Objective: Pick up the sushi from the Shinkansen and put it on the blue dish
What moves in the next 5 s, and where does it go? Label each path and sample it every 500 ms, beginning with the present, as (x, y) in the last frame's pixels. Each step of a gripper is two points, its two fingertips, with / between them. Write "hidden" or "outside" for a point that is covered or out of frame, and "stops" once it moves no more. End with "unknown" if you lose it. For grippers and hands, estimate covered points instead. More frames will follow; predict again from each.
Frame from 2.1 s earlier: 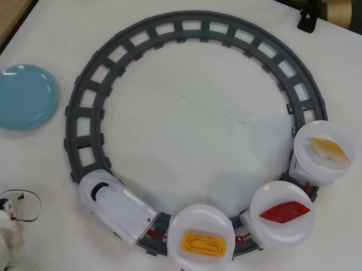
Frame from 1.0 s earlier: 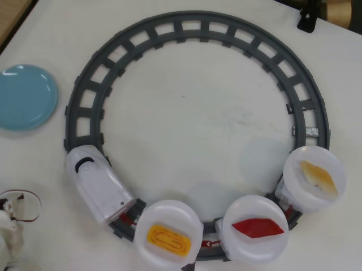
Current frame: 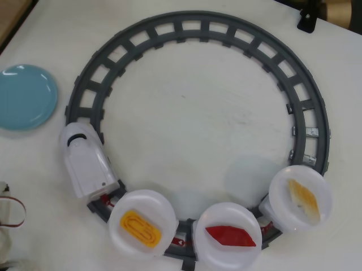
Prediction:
red tuna sushi: (231, 236) (215, 237) (199, 237) (184, 237) (169, 233) (154, 228) (141, 222) (129, 214) (117, 205) (106, 196) (97, 184)
yellow egg sushi: (141, 229) (128, 219) (114, 210) (102, 200) (93, 188) (84, 176) (78, 162) (73, 149) (70, 136) hidden (70, 105)
orange and white sushi: (304, 202) (292, 210) (280, 219) (268, 228) (255, 233) (240, 238) (224, 241) (209, 242) (193, 242) (177, 239) (162, 236)
white toy Shinkansen train: (183, 206) (173, 203) (163, 200) (153, 196) (143, 191) (134, 185) (126, 178) (118, 171) (112, 163) (106, 153) (102, 144)
white robot gripper: (7, 185)/(5, 202) (21, 161)/(14, 183) (35, 137)/(24, 165) (50, 123)/(33, 155) (57, 128)/(40, 164) (57, 137)/(44, 176) (58, 138)/(53, 178) (63, 138)/(57, 177) (71, 128)/(66, 165) (78, 105)/(74, 142) (67, 99)/(65, 134)

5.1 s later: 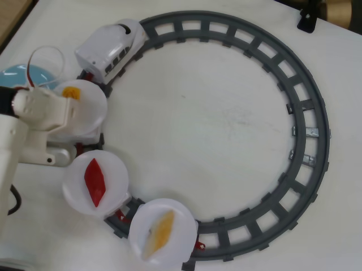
red tuna sushi: (95, 182) (87, 169) (81, 156) (77, 144) (75, 132) (74, 119) (72, 106) (71, 94) (48, 87) (13, 94) (9, 101)
yellow egg sushi: (70, 105) (84, 88) (88, 69) (92, 60) (99, 50) (106, 41) (114, 33) (123, 26) (133, 19) (144, 14) (156, 9)
orange and white sushi: (158, 235) (144, 228) (130, 220) (118, 211) (107, 201) (98, 191) (90, 179) (83, 167) (77, 153) (74, 139) (72, 125)
white toy Shinkansen train: (102, 142) (99, 132) (98, 121) (98, 111) (100, 100) (102, 91) (106, 82) (111, 73) (117, 64) (124, 57) (132, 50)
white robot gripper: (63, 98)/(62, 133) (75, 81)/(72, 115) (84, 74)/(80, 104) (86, 79)/(78, 108) (78, 98)/(70, 126) (71, 106)/(64, 133) (70, 98)/(65, 120) (71, 85)/(68, 102) (48, 78)/(46, 96) (13, 85)/(11, 102) (10, 92)/(7, 109)

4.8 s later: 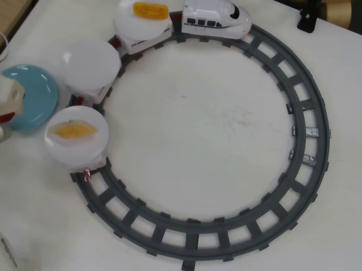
red tuna sushi: (7, 104) (12, 97) (16, 99) (19, 103) stops
yellow egg sushi: (151, 11) (163, 7) (176, 5) (188, 4) (200, 4) (212, 5) (224, 7) (236, 9) (247, 13) (258, 18) (268, 23)
orange and white sushi: (72, 131) (71, 116) (72, 103) (75, 90) (79, 78) (85, 67) (91, 56) (97, 45) (105, 36) (115, 29) (125, 21)
white toy Shinkansen train: (128, 53) (137, 46) (146, 41) (155, 37) (165, 34) (175, 33) (185, 31) (195, 30) (204, 31) (214, 33) (223, 35)
white robot gripper: (7, 94)/(5, 112) (13, 88)/(11, 105) (13, 87)/(11, 109) (8, 88)/(6, 115) (4, 101)/(0, 129) (4, 129)/(1, 155) (5, 156)/(2, 182) (12, 178)/(8, 200) (23, 191)/(20, 206) (22, 192)/(19, 206) (21, 193)/(18, 206)

